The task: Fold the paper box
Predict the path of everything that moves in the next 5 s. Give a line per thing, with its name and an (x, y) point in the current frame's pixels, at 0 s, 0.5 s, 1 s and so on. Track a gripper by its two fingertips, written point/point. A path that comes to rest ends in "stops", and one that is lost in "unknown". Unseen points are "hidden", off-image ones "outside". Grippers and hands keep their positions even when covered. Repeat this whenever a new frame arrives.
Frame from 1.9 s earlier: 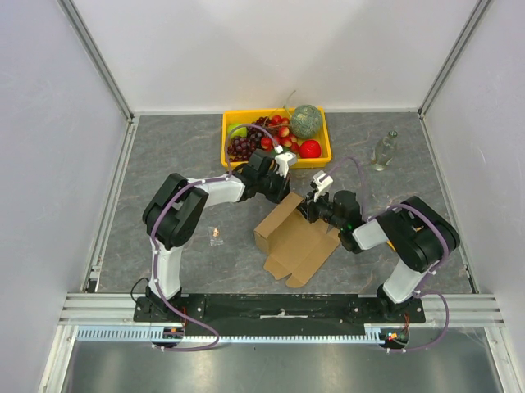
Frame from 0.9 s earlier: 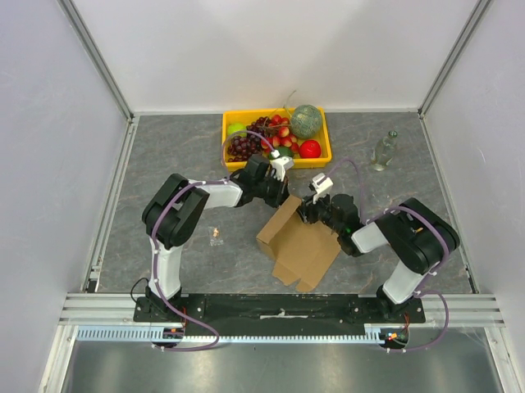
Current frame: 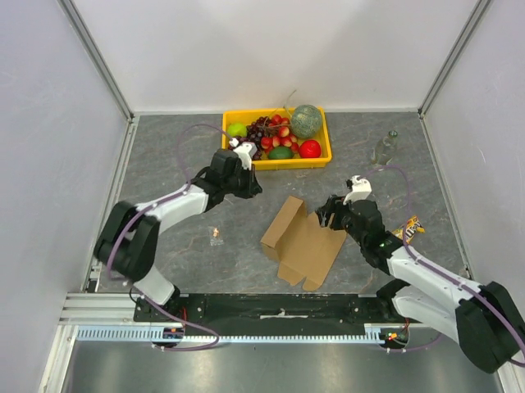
brown cardboard box: (303, 243) (303, 243) (303, 243) (305, 245) (300, 243) (298, 241) (297, 240) (298, 237) (300, 231) (305, 221) (303, 223)
robot's left gripper: (262, 190)/(262, 190) (285, 211)/(290, 215) (288, 215)/(298, 224) (280, 213)/(286, 219) (264, 210)/(266, 212) (263, 213)/(264, 214) (264, 214)/(266, 214) (263, 215)/(267, 217) (258, 212)/(273, 222) (232, 176)/(257, 181) (208, 223)/(234, 220)
robot's right gripper: (317, 209)/(333, 208) (331, 220)/(348, 226) (340, 214)/(358, 222) (342, 214)/(360, 223) (337, 216)/(357, 225) (330, 224)/(348, 233) (325, 233)/(338, 241) (324, 234)/(326, 236) (324, 233)/(324, 233) (332, 212)/(332, 212) (327, 214)/(327, 214)

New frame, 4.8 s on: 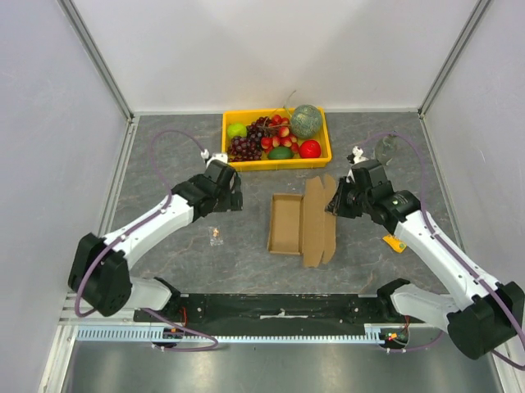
brown cardboard box: (303, 221) (302, 228) (302, 234) (301, 234) (301, 234) (301, 234) (300, 234) (302, 233) (303, 222) (302, 212) (300, 216)
small clear plastic packet: (216, 236) (216, 236) (216, 236) (217, 235) (221, 234) hidden hidden (281, 242) (283, 231) (287, 221) (287, 221)
robot's left gripper: (211, 204)/(237, 203) (206, 233)/(231, 230) (203, 234)/(224, 230) (208, 233)/(225, 229) (216, 230)/(225, 228) (218, 231)/(221, 230) (254, 208)/(257, 208) (270, 226)/(291, 229) (228, 194)/(250, 190) (231, 190)/(251, 195) (236, 198)/(254, 207)
robot's right gripper: (327, 209)/(327, 209) (326, 217)/(326, 217) (324, 218)/(324, 218) (323, 219)/(323, 219) (323, 219)/(323, 219) (323, 218)/(323, 218) (322, 219)/(322, 219) (322, 220)/(322, 220) (317, 196)/(317, 196) (301, 186)/(301, 186) (291, 201)/(291, 201)

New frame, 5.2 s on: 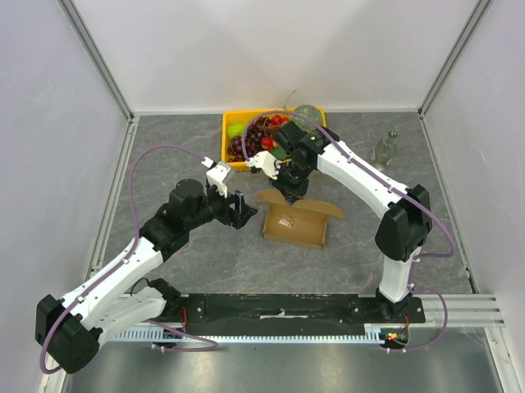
brown cardboard box: (299, 219) (296, 224) (294, 227) (300, 228) (299, 228) (299, 228) (295, 224) (294, 226) (294, 227) (293, 229) (288, 220)
small clear plastic packet: (285, 222) (281, 233) (281, 237) (287, 241) (287, 251) (287, 251) (281, 244) (281, 245) (279, 247) (279, 250) (286, 247)
robot's left gripper: (239, 198)/(256, 209) (241, 199)/(257, 213) (249, 199)/(262, 214) (254, 199)/(264, 213) (249, 192)/(261, 205) (255, 195)/(264, 207) (251, 211)/(261, 219) (250, 199)/(260, 209) (255, 201)/(262, 209) (259, 209)/(260, 210) (258, 208)/(258, 208)
robot's right gripper: (289, 203)/(289, 203) (287, 203)/(287, 203) (287, 204)/(287, 204) (292, 205)/(292, 205) (292, 205)/(292, 205) (291, 205)/(291, 205) (289, 202)/(289, 202) (289, 204)/(289, 204) (289, 205)/(289, 205) (288, 205)/(288, 205) (298, 192)/(306, 182)

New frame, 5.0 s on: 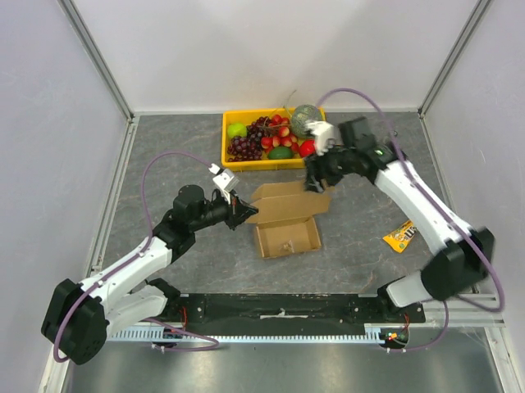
brown cardboard box: (288, 219) (285, 216) (282, 207) (279, 208) (278, 208) (278, 208) (275, 207) (272, 204) (274, 202) (275, 203) (280, 212)
small clear plastic packet: (286, 246) (287, 246) (285, 238) (281, 240) (280, 240) (279, 240) (276, 239) (276, 233) (281, 227) (283, 228) (287, 235)
robot's left gripper: (257, 209)/(257, 209) (254, 209)/(254, 209) (253, 196)/(253, 196) (249, 196)/(249, 196) (249, 195)/(249, 195) (249, 194)/(249, 194) (248, 193)/(248, 193) (243, 190)/(244, 190) (245, 191)/(249, 193) (247, 195)/(251, 196) (251, 204)/(254, 204)
robot's right gripper: (304, 188)/(316, 178) (320, 174)/(344, 170) (309, 189)/(324, 182) (311, 194)/(322, 187) (310, 196)/(313, 193) (307, 202)/(310, 199) (308, 203)/(308, 203) (302, 199)/(302, 199) (303, 191)/(303, 191) (303, 193)/(303, 193) (307, 199)/(307, 199)

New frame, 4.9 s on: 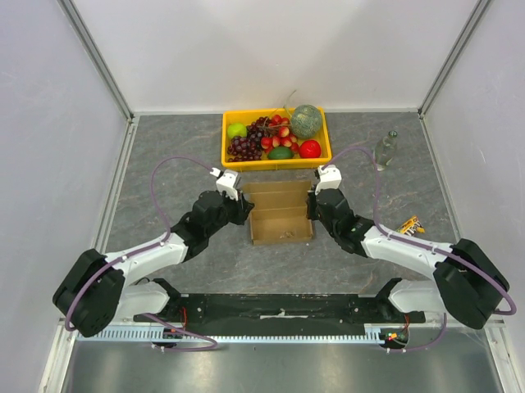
brown cardboard box: (280, 212) (282, 215) (283, 217) (284, 218) (284, 218) (286, 218) (287, 217) (288, 218) (289, 220) (290, 220) (294, 223)
small clear plastic packet: (287, 235) (290, 237) hidden hidden hidden hidden (294, 219) (295, 222) (296, 226) (297, 229) (304, 231)
robot's left gripper: (251, 203)/(253, 204) (254, 206)/(255, 207) (255, 209)/(255, 209) (256, 209)/(256, 209) (257, 213)/(257, 213) (257, 209)/(257, 209) (257, 205)/(257, 205) (260, 206)/(260, 206) (261, 209)/(261, 209) (262, 213)/(262, 213) (266, 216)/(266, 216)
robot's right gripper: (307, 199)/(307, 199) (309, 201)/(309, 201) (310, 204)/(310, 204) (310, 206)/(310, 206) (312, 210)/(312, 210) (313, 207)/(313, 207) (313, 205)/(313, 205) (316, 206)/(316, 206) (316, 208)/(316, 208) (314, 210)/(317, 210) (307, 204)/(323, 205)

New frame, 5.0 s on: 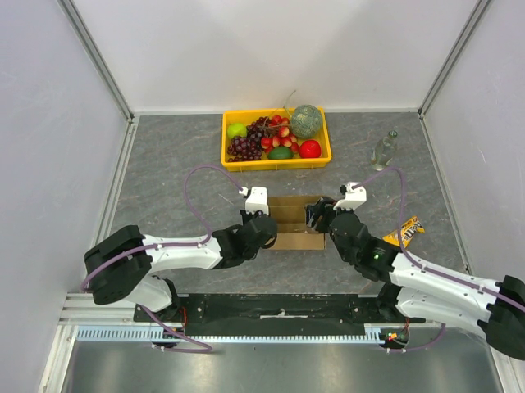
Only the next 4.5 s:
small clear plastic packet: (305, 231) (302, 235) (302, 235) (302, 235) (300, 236) (293, 242) (292, 244) (294, 243) stops
robot's left gripper: (266, 216)/(266, 216) (266, 216)/(266, 216) (265, 216)/(265, 216) (265, 217)/(265, 217) (265, 217)/(265, 217) (259, 212)/(266, 213) (253, 207)/(262, 208) (240, 192)/(248, 195) (249, 205)/(255, 209) (241, 208)/(251, 213)
robot's right gripper: (306, 204)/(323, 205) (302, 203)/(321, 195) (300, 202)/(314, 189) (294, 206)/(300, 198) (294, 207)/(294, 207) (295, 203)/(295, 203) (295, 201)/(295, 201) (290, 199)/(290, 199) (287, 200)/(287, 200) (286, 202)/(286, 202)

